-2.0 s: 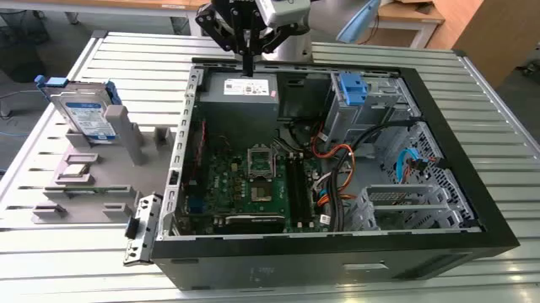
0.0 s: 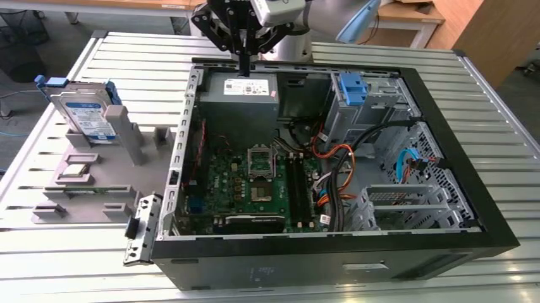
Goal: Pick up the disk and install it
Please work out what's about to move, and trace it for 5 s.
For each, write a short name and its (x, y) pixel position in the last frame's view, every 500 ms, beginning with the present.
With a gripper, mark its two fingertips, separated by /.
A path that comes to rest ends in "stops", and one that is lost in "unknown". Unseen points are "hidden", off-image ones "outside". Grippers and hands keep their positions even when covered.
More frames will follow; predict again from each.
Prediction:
gripper: (246, 76)/(246, 76) (245, 76)/(245, 76) (244, 76)/(244, 76) (243, 76)/(243, 76) (242, 76)/(242, 76) (241, 76)/(241, 76) (241, 76)/(241, 76) (240, 76)/(240, 76) (237, 76)/(237, 76) (234, 76)/(234, 76) (233, 76)/(233, 76)

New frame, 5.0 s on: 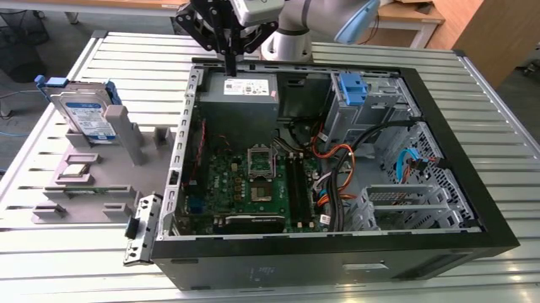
gripper: (233, 76)/(233, 76) (231, 77)/(231, 77) (227, 77)/(227, 77) (221, 77)/(221, 77) (214, 77)/(214, 77) (206, 77)/(205, 77) (196, 77)/(196, 77) (188, 77)/(188, 77) (181, 78)/(181, 78) (174, 78)/(174, 78) (166, 78)/(166, 78)

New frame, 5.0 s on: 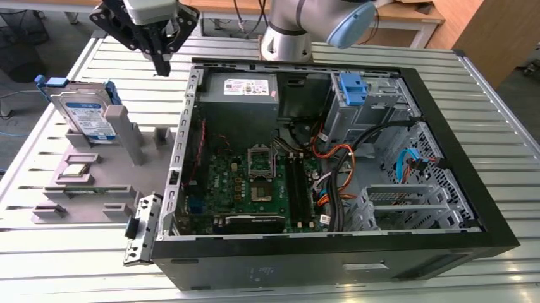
gripper: (166, 78)/(166, 78) (158, 78)/(158, 78) (156, 78)/(155, 78) (154, 78)/(154, 78) (153, 78)/(153, 78) (151, 78)/(151, 78) (151, 78)/(151, 78) (151, 78)/(151, 78) (149, 78)/(149, 78) (143, 78)/(142, 78) (137, 79)/(137, 79)

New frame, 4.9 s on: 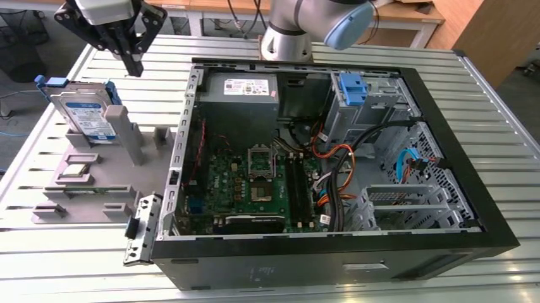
gripper: (138, 79)/(138, 79) (133, 79)/(133, 79) (128, 80)/(127, 80) (121, 80)/(121, 80) (113, 81)/(113, 81) (108, 81)/(107, 81) (102, 81)/(102, 81) (97, 81)/(97, 81) (91, 81)/(91, 81) (86, 81)/(86, 81) (83, 81)/(83, 81)

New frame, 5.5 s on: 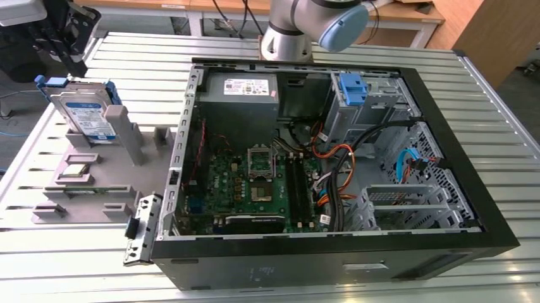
gripper: (83, 81)/(83, 81) (82, 81)/(82, 81) (82, 81)/(82, 81) (83, 83)/(83, 83) (83, 84)/(82, 84) (79, 84)/(78, 84) (76, 84)/(76, 84) (76, 85)/(76, 85) (77, 88)/(76, 88) stops

